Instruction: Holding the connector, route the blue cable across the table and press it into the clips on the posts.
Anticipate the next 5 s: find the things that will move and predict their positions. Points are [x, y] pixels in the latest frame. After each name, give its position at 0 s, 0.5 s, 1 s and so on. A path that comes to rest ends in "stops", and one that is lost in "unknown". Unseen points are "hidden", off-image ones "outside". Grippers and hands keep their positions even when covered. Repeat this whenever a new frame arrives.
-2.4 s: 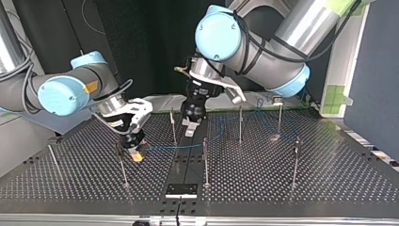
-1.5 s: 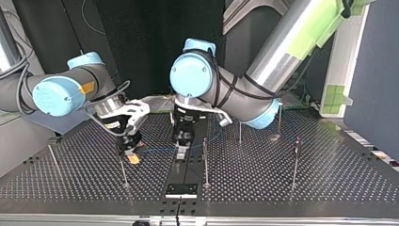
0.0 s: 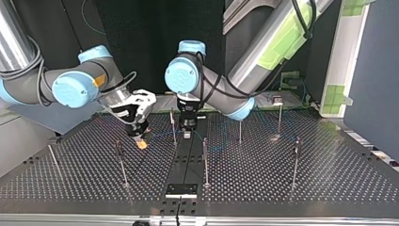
blue cable: [224, 127] [224, 126] [224, 125] [224, 124] [223, 123] [223, 123] [223, 123] [221, 123] [220, 123] [217, 122] [216, 122]
robot's left gripper: [187, 137] [189, 127] [191, 113] [192, 103] [186, 105] [186, 112] [187, 113] [186, 116] [187, 120] [189, 132] [190, 130]
robot's right gripper: [146, 139] [146, 131] [151, 120] [154, 108] [154, 94] [148, 103] [147, 105] [143, 110] [138, 115] [131, 122] [129, 123]

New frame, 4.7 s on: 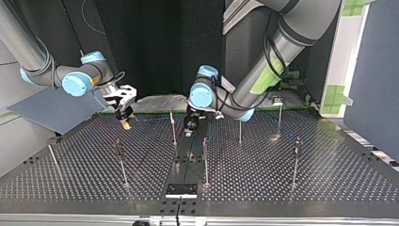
robot's left gripper: [188, 133] [191, 126] [192, 115] [176, 106] [169, 105] [160, 105] [154, 97] [155, 104] [157, 107] [157, 112] [160, 110]
robot's right gripper: [131, 122] [126, 123] [120, 123] stops

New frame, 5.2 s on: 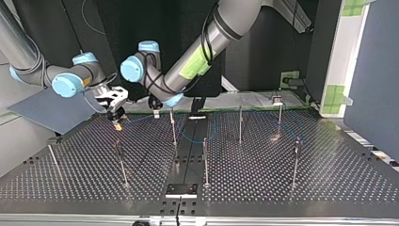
blue cable: [214, 127] [214, 127] [214, 128] [215, 129] [215, 133] [213, 136] [212, 137] [210, 138] stops
robot's left gripper: [157, 114] [152, 123] [156, 121] [155, 120] [153, 126] [147, 129] [143, 134] [134, 138] [137, 147] [136, 155] [146, 161]
robot's right gripper: [123, 123] [123, 123] [123, 124] [122, 126] [115, 132] [101, 137] [81, 141] [85, 141] [85, 142] [84, 144] [84, 147]

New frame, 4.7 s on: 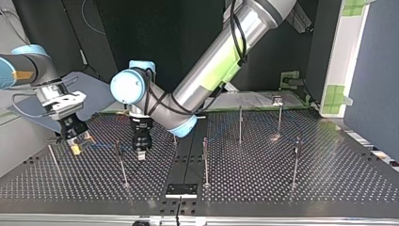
robot's left gripper: [142, 159] [142, 157] [144, 149] [139, 144] [129, 133] [140, 140] [139, 129] [158, 111] [168, 98] [175, 90] [183, 82]

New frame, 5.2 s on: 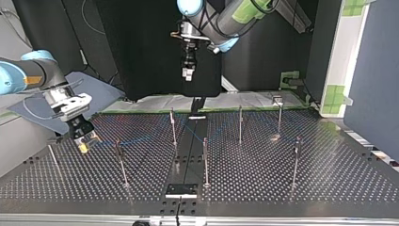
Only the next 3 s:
robot's left gripper: [186, 78] [195, 69] [203, 59] stops

